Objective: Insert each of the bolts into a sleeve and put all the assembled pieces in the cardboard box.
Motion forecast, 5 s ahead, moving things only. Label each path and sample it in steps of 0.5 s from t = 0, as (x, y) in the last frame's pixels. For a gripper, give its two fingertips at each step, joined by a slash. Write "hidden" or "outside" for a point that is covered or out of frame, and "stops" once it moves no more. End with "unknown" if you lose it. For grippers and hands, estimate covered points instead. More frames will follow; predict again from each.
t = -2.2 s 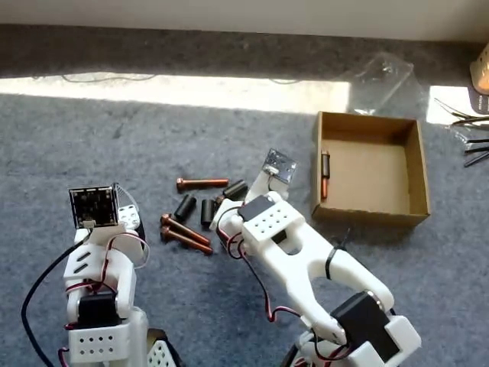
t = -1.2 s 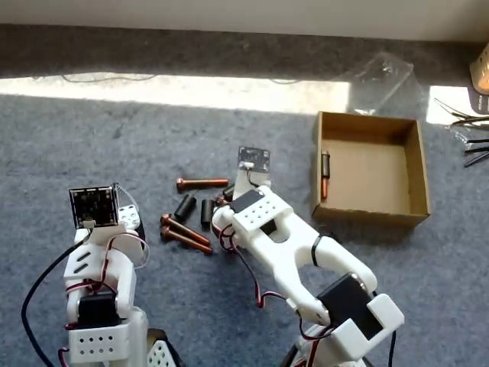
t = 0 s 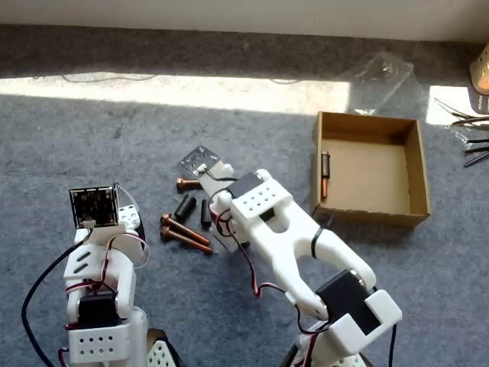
black sleeve: hidden hidden hidden hidden hidden (286, 209) (297, 211) (310, 215) (316, 217) stops
left gripper: (114, 193)/(118, 193) (115, 193)/(119, 193) (115, 193)/(119, 193) (115, 194)/(119, 194) (117, 198)/(121, 198) (122, 212)/(127, 213) (130, 209)/(136, 211) (153, 192)/(162, 195) (170, 183)/(185, 185) (173, 185)/(194, 179) (173, 188)/(192, 173)
right gripper: (243, 238)/(261, 217) (245, 242)/(261, 223) (246, 242)/(258, 230) (250, 236)/(261, 225) (258, 227)/(271, 217) (278, 215)/(294, 209) (288, 217)/(306, 212) (301, 219)/(319, 216) (306, 220)/(325, 218) stops

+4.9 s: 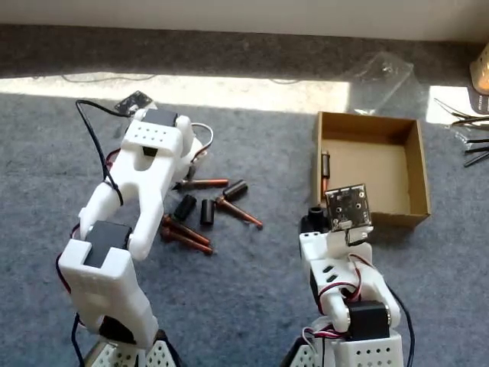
copper bolt: (202, 183) (202, 183) (202, 183) (202, 183) (202, 180) (200, 179) (196, 181) (189, 176) (188, 171) stops
left gripper: (173, 188)/(191, 175) (175, 187)/(197, 165) (182, 192)/(205, 170) (186, 194)/(203, 176) (186, 185)/(196, 174) (183, 179)/(193, 171) (183, 176)/(194, 169) (183, 166)/(195, 165) (183, 159)/(195, 161) stops

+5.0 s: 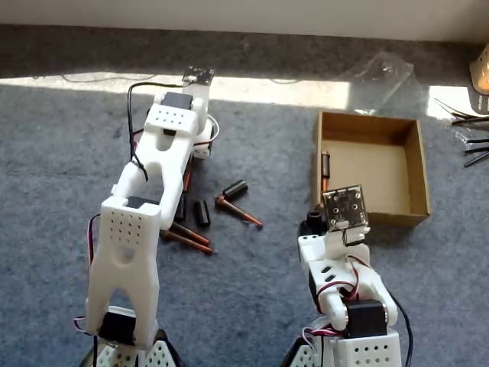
copper bolt: (189, 170) (178, 154) (169, 136) (153, 142) (145, 173) hidden (175, 126) (182, 122) (207, 129) (206, 145) (214, 154)
black sleeve: (314, 222) (312, 222) (299, 224) (267, 222) (248, 206) (241, 200) (226, 198) (222, 202) (226, 201) stops
left gripper: (184, 158)/(196, 159) (175, 141)/(186, 143) (168, 122)/(180, 126) (153, 126)/(166, 130) (144, 155)/(158, 159) (138, 147)/(152, 150) (162, 123)/(178, 125) (174, 118)/(192, 118) (199, 126)/(219, 128) (198, 141)/(219, 143) (206, 150)/(226, 153)
right gripper: (304, 224)/(323, 222) (302, 224)/(322, 222) (289, 227)/(308, 221) (257, 225)/(275, 217) (238, 210)/(257, 199) (230, 202)/(250, 192) (215, 199)/(235, 188) (212, 203)/(231, 192) (215, 204)/(235, 192) stops

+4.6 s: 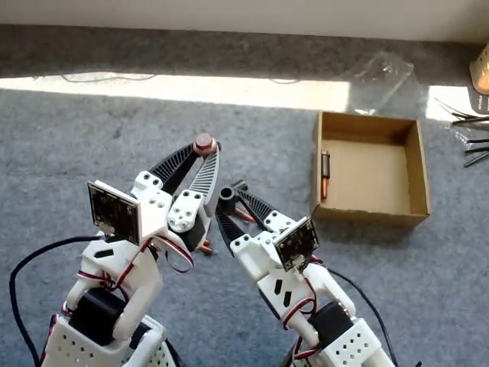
copper bolt: (205, 148) (216, 155) (221, 158) (220, 158) (222, 164) (225, 173) (225, 176) (224, 183) (225, 196) (226, 197) (251, 187)
black sleeve: (227, 200) (227, 200) (227, 200) (227, 200) hidden hidden hidden hidden (226, 202) (226, 202) (251, 191)
left gripper: (196, 144)/(217, 146) (208, 152)/(228, 154) (212, 154)/(233, 157) (212, 154)/(232, 157) (214, 160)/(234, 163) (218, 169)/(237, 173) (217, 172)/(237, 175) (213, 169)/(241, 175) (210, 164)/(248, 176) (161, 140)/(202, 143) (118, 144)/(128, 142)
right gripper: (216, 203)/(236, 190) (216, 203)/(236, 190) (216, 203)/(236, 190) (216, 203)/(236, 190) (216, 203)/(236, 190) (218, 203)/(237, 190) (218, 203)/(238, 190) (217, 203)/(237, 191) (216, 203)/(236, 191) (216, 202)/(236, 191) (241, 189)/(262, 182)

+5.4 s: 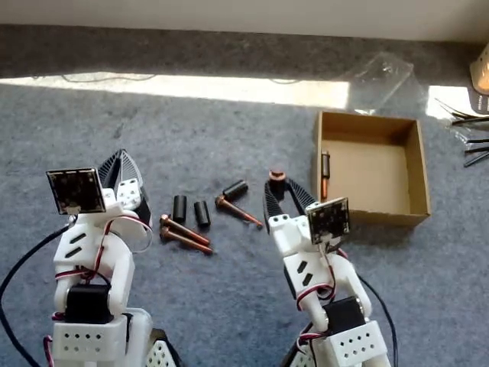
copper bolt: (277, 185) (312, 180) hidden hidden hidden hidden (335, 180) stops
black sleeve: (277, 188) (312, 180) hidden hidden hidden hidden hidden (335, 170) stops
left gripper: (120, 151)/(125, 151) (118, 161)/(123, 161) (122, 166)/(127, 166) (126, 172)/(130, 172) (129, 178)/(134, 177) (130, 178)/(135, 177) (131, 178)/(135, 177) (123, 179)/(128, 178) (118, 183)/(122, 183) (106, 189)/(110, 188) (87, 194)/(91, 192)
right gripper: (267, 184)/(288, 180) (302, 178)/(322, 175) (316, 176)/(334, 174) (329, 174)/(345, 173) (343, 171)/(357, 171) (332, 171)/(349, 170) (326, 162)/(345, 161) (287, 172)/(306, 167) (258, 191)/(276, 181) (241, 196)/(258, 186) (216, 196)/(233, 186)

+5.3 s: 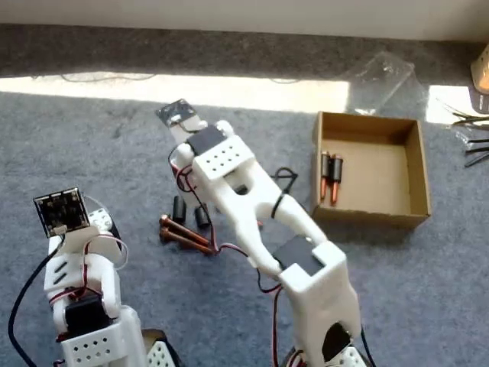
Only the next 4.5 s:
left gripper: (76, 196)/(80, 195) (73, 197)/(77, 196) (73, 197)/(77, 196) (73, 197)/(77, 196) (73, 197)/(77, 196) (73, 197)/(77, 196) (82, 200)/(86, 199) (97, 204)/(102, 203) (112, 208)/(117, 208) (120, 213)/(124, 213)
right gripper: (201, 196)/(218, 186) (192, 210)/(210, 202) (190, 214)/(210, 207) (190, 216)/(209, 211) (190, 216)/(207, 211) (190, 216)/(205, 212) (213, 201)/(227, 198) (251, 178)/(265, 175) (289, 154)/(303, 151) (316, 166)/(333, 163)

